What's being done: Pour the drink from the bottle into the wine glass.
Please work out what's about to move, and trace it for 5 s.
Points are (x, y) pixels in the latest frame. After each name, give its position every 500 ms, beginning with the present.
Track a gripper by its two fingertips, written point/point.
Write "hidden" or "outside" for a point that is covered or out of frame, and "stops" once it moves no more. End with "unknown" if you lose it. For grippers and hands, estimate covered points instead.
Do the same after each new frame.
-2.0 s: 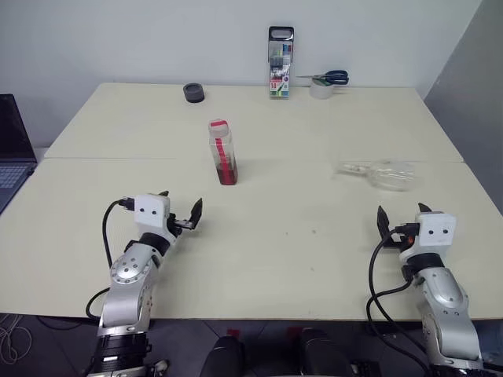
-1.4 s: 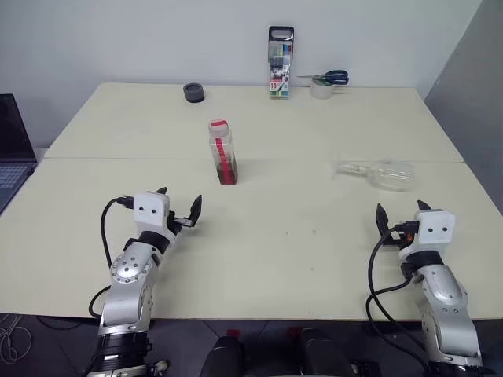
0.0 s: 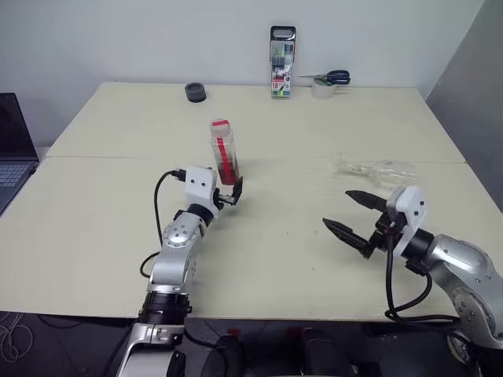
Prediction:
clear bottle with red drink: (223, 155) (223, 155) (223, 155) (223, 155) (227, 155) (243, 162) (280, 177) (303, 191) (305, 195) (304, 197) (305, 200)
bottle cap with red stripe: (219, 126) (219, 126) (220, 126) (221, 126) (224, 126) (241, 134) (281, 150) (307, 165) (309, 171) (310, 173) (311, 176)
left gripper: (210, 168)/(242, 176) (211, 157)/(244, 163) (212, 145)/(245, 150) (214, 136)/(245, 140) (218, 136)/(241, 139) (239, 144)/(255, 148) (286, 160)/(296, 172) (313, 174)/(320, 191) (315, 178)/(322, 197) (315, 180)/(322, 199) (318, 184)/(325, 202)
right gripper: (322, 218)/(345, 192) (319, 215)/(340, 187) (315, 212)/(334, 182) (310, 210)/(329, 178) (312, 206)/(330, 175) (312, 199)/(334, 169) (312, 188)/(340, 162) (303, 180)/(335, 157) (286, 173)/(316, 152) (292, 171)/(307, 156) (299, 186)/(308, 162)

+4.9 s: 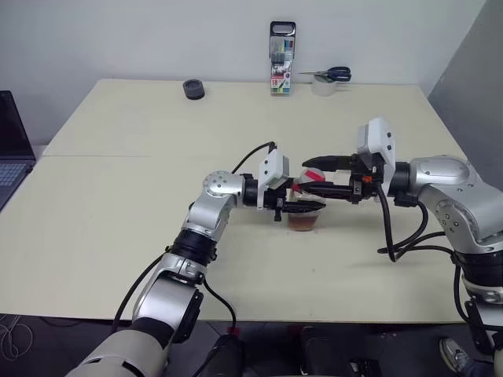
clear bottle with red drink: (306, 202) (302, 191) (300, 192) (299, 191) (297, 194) (291, 188) (293, 185) (294, 184) (288, 181) stops
bottle cap with red stripe: (312, 178) (307, 165) (306, 167) (305, 166) (302, 169) (297, 164) (299, 161) (301, 160) (293, 154) stops
left gripper: (319, 186)/(326, 205) (313, 174)/(320, 192) (311, 174)/(319, 192) (310, 174)/(317, 192) (310, 178)/(316, 196) (303, 171)/(311, 188) (304, 168)/(312, 185) (306, 168)/(314, 185) (298, 164)/(304, 182) stops
right gripper: (298, 186)/(302, 164) (304, 185)/(331, 153) (292, 163)/(329, 144) (288, 162)/(308, 152) (287, 176)/(299, 157) (286, 181)/(312, 156) (280, 165)/(313, 144) (284, 153)/(308, 143) (279, 165)/(300, 144) (276, 160)/(301, 136) (282, 162)/(308, 137)

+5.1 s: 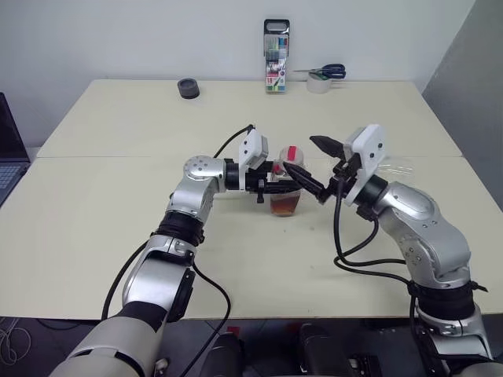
right gripper: (283, 163)/(310, 137) (279, 162)/(305, 136) (270, 160)/(296, 133) (277, 163)/(304, 138) (280, 164)/(307, 139) (283, 172)/(308, 145) (284, 171)/(309, 143) (275, 169)/(301, 141) (277, 169)/(304, 142) (280, 170)/(307, 143) (282, 172)/(308, 145)

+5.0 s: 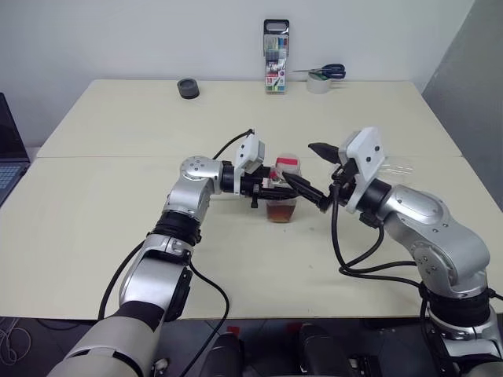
clear bottle with red drink: (284, 191) (284, 191) (284, 191) (283, 192) (282, 193) (282, 194) (275, 191) (265, 181) (223, 159) (180, 158) (176, 160)
bottle cap with red stripe: (288, 164) (288, 164) (288, 164) (287, 165) (285, 163) (306, 163) (369, 207) (377, 235) (374, 235) hidden hidden
left gripper: (296, 174)/(302, 193) (296, 174)/(302, 193) (296, 174)/(302, 193) (296, 175)/(302, 194) (295, 178)/(301, 197) (293, 178)/(300, 197) (287, 176)/(293, 194) (274, 164)/(283, 181) (223, 140)/(239, 151) (172, 140)/(194, 145) (162, 144)/(195, 150)
right gripper: (282, 172)/(308, 145) (277, 174)/(301, 147) (274, 172)/(296, 146) (274, 169)/(288, 152) (272, 169)/(285, 151) (292, 168)/(308, 152) (354, 207)/(374, 198) (347, 231)/(376, 218) (309, 209)/(331, 180) (256, 199)/(274, 167) (253, 199)/(271, 168)

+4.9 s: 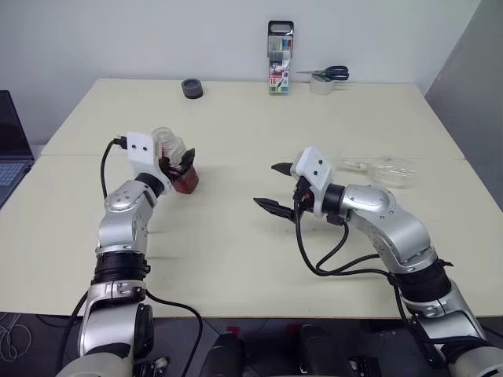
clear bottle with red drink: (176, 160) (176, 160) (176, 160) (176, 160) (167, 163) (163, 165) (164, 166) (167, 167) (165, 168) (170, 166) (168, 166)
clear wine glass: (379, 171) (379, 171) (379, 171) (379, 171) (372, 168) (368, 167) (357, 165) (339, 163) (320, 161) (260, 167) (259, 167)
left gripper: (161, 142)/(194, 148) (166, 152)/(200, 159) (196, 166)/(220, 184) (227, 180)/(241, 210) (241, 187)/(247, 221) (246, 186)/(251, 221) (245, 188)/(252, 221) (239, 192)/(251, 223) (227, 192)/(245, 220) (195, 188)/(219, 213) (191, 186)/(216, 210)
right gripper: (253, 198)/(271, 167) (255, 205)/(273, 173) (285, 194)/(310, 176) (315, 184)/(348, 179) (334, 167)/(362, 172) (343, 156)/(356, 170) (340, 159)/(346, 169) (326, 168)/(334, 172) (308, 175)/(317, 174) (253, 184)/(263, 181) (252, 188)/(266, 180)

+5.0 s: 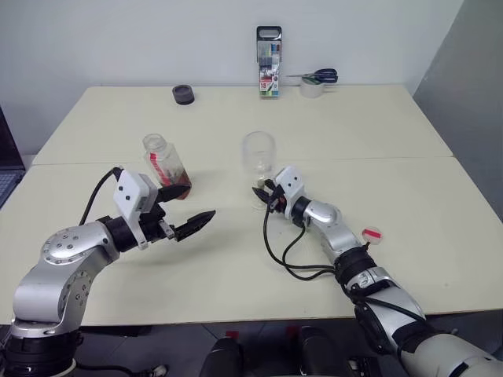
clear bottle with red drink: (168, 166) (169, 166) (170, 166) (173, 165) (177, 164) (178, 163) (178, 163) (179, 163) (197, 155) (217, 129) (227, 127)
bottle cap with red stripe: (372, 236) hidden hidden hidden hidden hidden hidden hidden hidden (383, 240) (383, 240)
clear wine glass: (259, 167) (260, 167) (262, 167) (264, 167) (268, 167) stops
left gripper: (191, 186)/(216, 210) (184, 188)/(212, 210) (178, 191)/(208, 209) (168, 197)/(200, 211) (164, 187)/(196, 198) (163, 179)/(194, 189) (163, 173)/(196, 183) (169, 166)/(194, 174) (189, 153)/(210, 162) (210, 121)/(229, 135) (222, 114)/(236, 130)
right gripper: (252, 188)/(266, 180) (266, 203)/(281, 188) (280, 218)/(296, 196) (288, 235)/(303, 203) (276, 235)/(291, 203) (268, 238)/(282, 202) (266, 235)/(280, 199) (266, 233)/(280, 196) (277, 219)/(294, 184) (301, 186)/(324, 158) (302, 178)/(326, 150)

